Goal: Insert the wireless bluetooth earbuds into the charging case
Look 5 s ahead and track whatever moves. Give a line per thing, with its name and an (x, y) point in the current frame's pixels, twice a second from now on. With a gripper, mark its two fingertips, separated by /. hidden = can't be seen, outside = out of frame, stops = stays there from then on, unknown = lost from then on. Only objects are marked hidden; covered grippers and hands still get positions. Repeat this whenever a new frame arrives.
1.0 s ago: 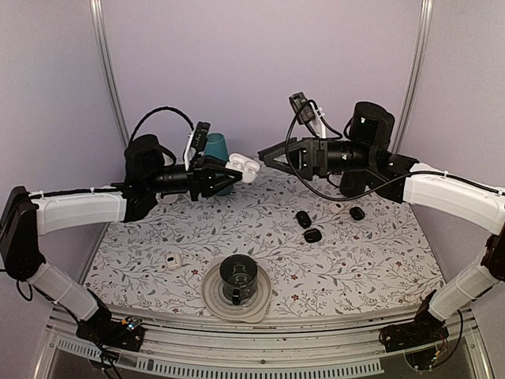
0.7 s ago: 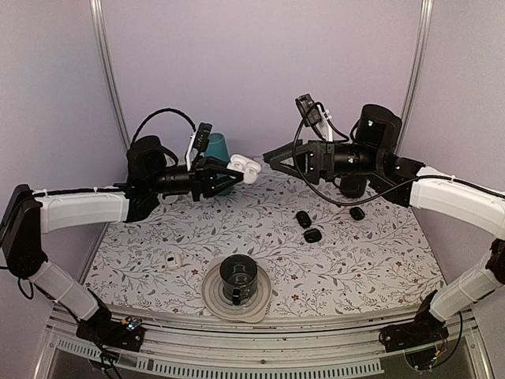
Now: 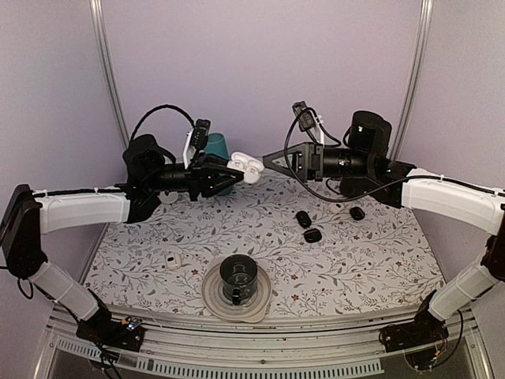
white earbud charging case: (246, 167) (247, 169) (247, 169) (246, 164) (245, 162) (244, 162) (246, 170) (247, 194) (244, 210) (246, 220) (246, 223)
robot's left gripper: (244, 170)/(243, 175) (247, 169)/(246, 174) (249, 170)/(247, 174) (247, 164)/(246, 166) (247, 162)/(245, 165) (246, 164)/(243, 168) (218, 166)/(223, 174) (206, 174)/(213, 182) (206, 176)/(213, 183) stops
robot's right gripper: (264, 162)/(264, 161) (259, 169)/(257, 167) (255, 169)/(258, 166) (254, 168)/(256, 165) (253, 167)/(254, 165) (250, 170)/(251, 169) (255, 169)/(258, 170) (251, 194)/(255, 196) (247, 211)/(251, 213) (248, 218)/(254, 221) (245, 215)/(263, 222)

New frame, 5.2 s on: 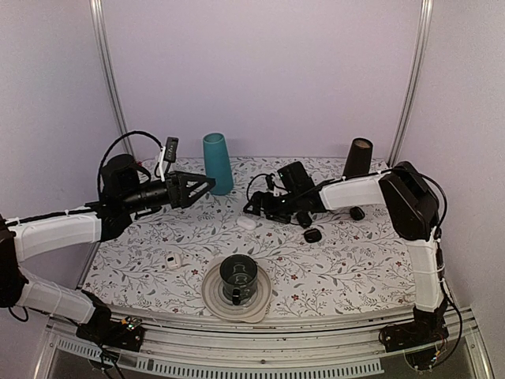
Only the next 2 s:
robot's left gripper: (205, 178)/(214, 182) (190, 177)/(206, 177) (145, 180)/(168, 173) (121, 205)/(146, 200) (109, 202)/(136, 199)
robot's right gripper: (245, 209)/(267, 216) (273, 175)/(299, 177) (359, 186)/(386, 189) (384, 199)/(411, 202) (384, 194)/(411, 195)

